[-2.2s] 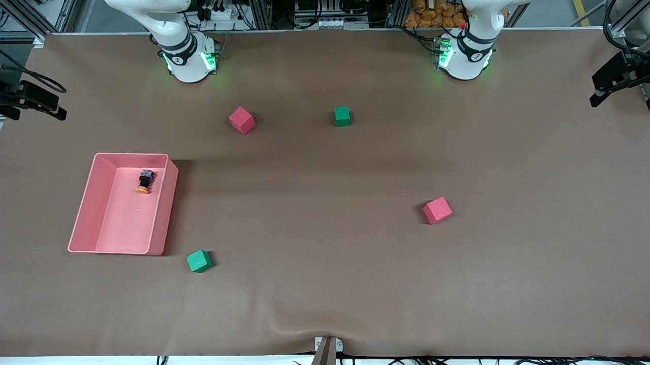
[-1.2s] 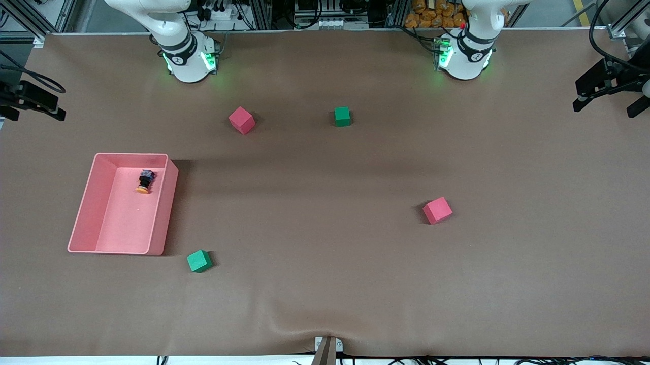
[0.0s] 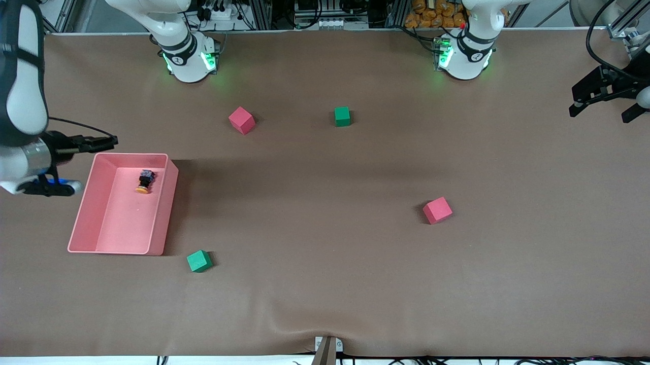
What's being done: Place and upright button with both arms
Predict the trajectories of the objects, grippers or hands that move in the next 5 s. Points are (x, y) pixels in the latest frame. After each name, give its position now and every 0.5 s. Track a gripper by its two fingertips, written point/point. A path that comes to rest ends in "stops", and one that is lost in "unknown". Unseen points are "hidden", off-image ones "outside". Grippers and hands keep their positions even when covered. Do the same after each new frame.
robot's right gripper: (83, 138)/(115, 139) (108, 159)/(136, 161) (116, 168)/(144, 169) (129, 169)/(154, 170) (128, 169)/(152, 170) (132, 169)/(157, 170) (135, 168)/(159, 169) (137, 168)/(161, 168) (136, 170)/(160, 170) (133, 175)/(157, 174) (133, 175)/(157, 174)

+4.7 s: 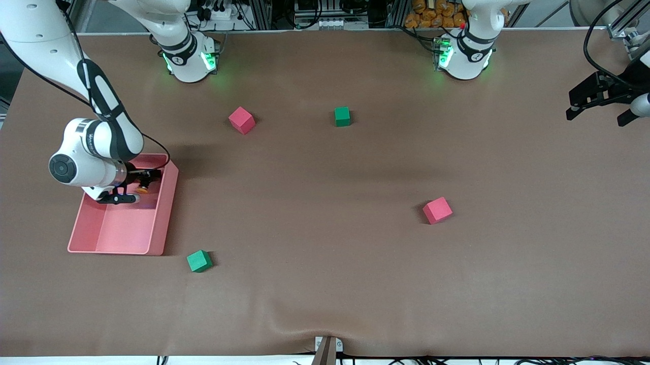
black push button with orange cap: (145, 181) (144, 182) (142, 183) (134, 186) (125, 188) (144, 194) (172, 201) (227, 206) (294, 206) (336, 198) (347, 190)
robot's right gripper: (134, 175)/(157, 174) (134, 175)/(156, 174) (140, 175)/(151, 175) (139, 175)/(150, 175) (123, 179)/(134, 178) (113, 182)/(125, 181) (140, 197)/(153, 193) (215, 206)/(227, 199) (286, 204)/(298, 199) (327, 194)/(339, 191) (338, 183)/(350, 181)

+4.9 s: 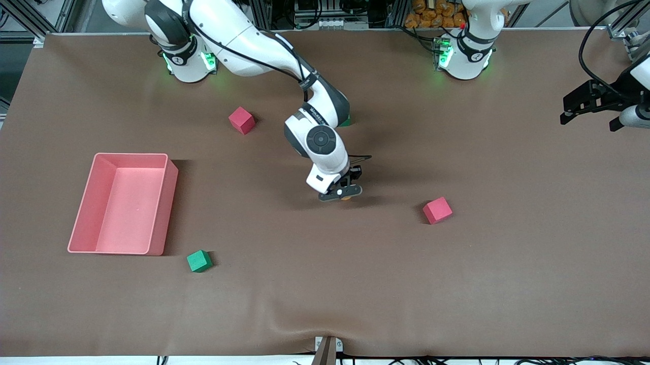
robot's left gripper: (563, 121)/(610, 127) (558, 124)/(603, 130) (552, 125)/(595, 132) (491, 138)/(531, 145) (441, 158)/(479, 162) (390, 180)/(425, 183) (351, 194)/(383, 196) (332, 206)/(361, 206) (322, 197)/(349, 198) (332, 198)/(359, 199) (334, 198)/(358, 198)
robot's right gripper: (338, 184)/(349, 181) (333, 186)/(353, 182) (327, 194)/(354, 189) (246, 205)/(277, 201) (153, 191)/(186, 186) (62, 166)/(98, 157) (30, 136)/(70, 128) (20, 129)/(61, 122) (15, 130)/(57, 123) (18, 119)/(57, 121) (16, 112)/(56, 115)

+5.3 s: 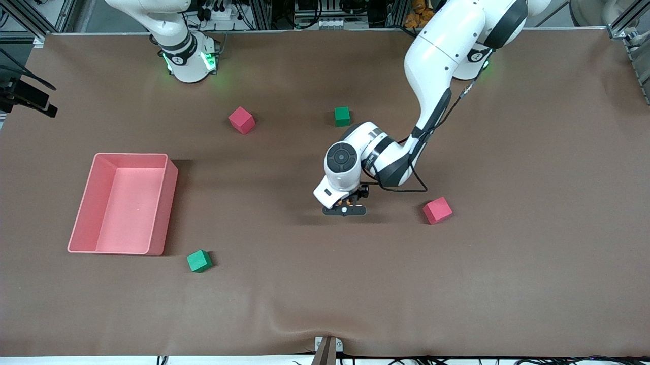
black push button with orange cap: (345, 193) (345, 193) (345, 193) (345, 192) (345, 192) (344, 192) (342, 192) (338, 189) (338, 175) (335, 169) (337, 178)
robot's left gripper: (334, 197)/(356, 197) (335, 198)/(354, 197) (335, 197)/(353, 197) (337, 197)/(351, 197) (338, 195)/(347, 195) (335, 198)/(344, 198) (334, 197)/(344, 194) (330, 192)/(339, 187) (333, 179)/(341, 172) (329, 173)/(336, 167) (333, 185)/(341, 179)
robot's right gripper: (13, 109)/(54, 113) (12, 108)/(53, 112) (13, 108)/(54, 112) (13, 107)/(55, 112) (12, 99)/(54, 103) (15, 99)/(58, 103) (17, 101)/(60, 101) stops

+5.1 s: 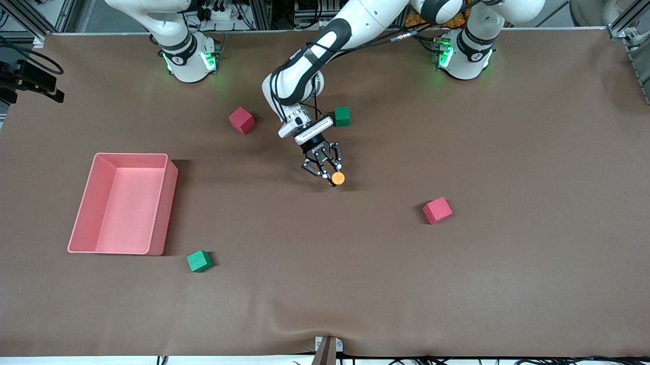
black push button with orange cap: (337, 179) (335, 180) (334, 179) (334, 179) (329, 179) (324, 179) (322, 179) (318, 178) stops
robot's left gripper: (333, 184)/(341, 178) (332, 185)/(340, 180) (330, 183)/(338, 178) (332, 183)/(339, 178) (331, 183)/(340, 178) (323, 184)/(344, 171) (322, 184)/(344, 171) (316, 184)/(339, 172) (310, 184)/(334, 173) (302, 179)/(327, 170) (286, 162)/(313, 151)
robot's right gripper: (18, 99)/(62, 98) (18, 99)/(61, 98) (19, 97)/(62, 96) (18, 97)/(61, 96) (17, 97)/(60, 97) (13, 98)/(56, 98) (12, 98)/(55, 98) (9, 101)/(53, 101) (6, 100)/(49, 101) (3, 100)/(47, 101) outside/(43, 102)

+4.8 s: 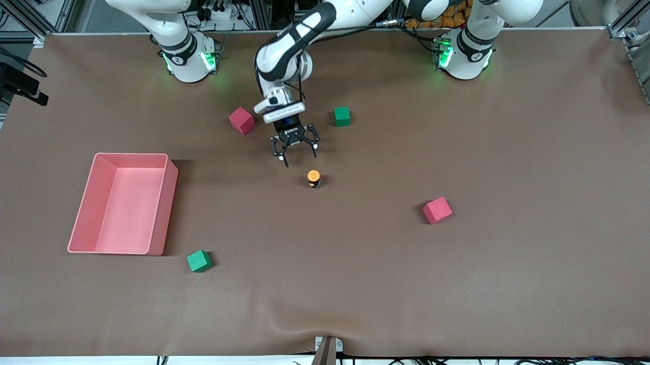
robot's left gripper: (288, 167)/(314, 158) (292, 161)/(320, 148) (323, 175)/(357, 161) (368, 178)/(408, 171) (432, 171)/(477, 167) (522, 168)/(568, 163) (564, 166)/(605, 161) (556, 115)/(597, 112) (557, 102)/(599, 99) (571, 108)/(616, 104) (569, 140)/(611, 135)
robot's right gripper: (2, 100)/(45, 102) outside/(42, 103) (1, 100)/(44, 102) (0, 115)/(43, 117) outside/(41, 129) (1, 127)/(44, 129) (7, 124)/(49, 126) (7, 124)/(49, 126) (13, 123)/(53, 129) stops

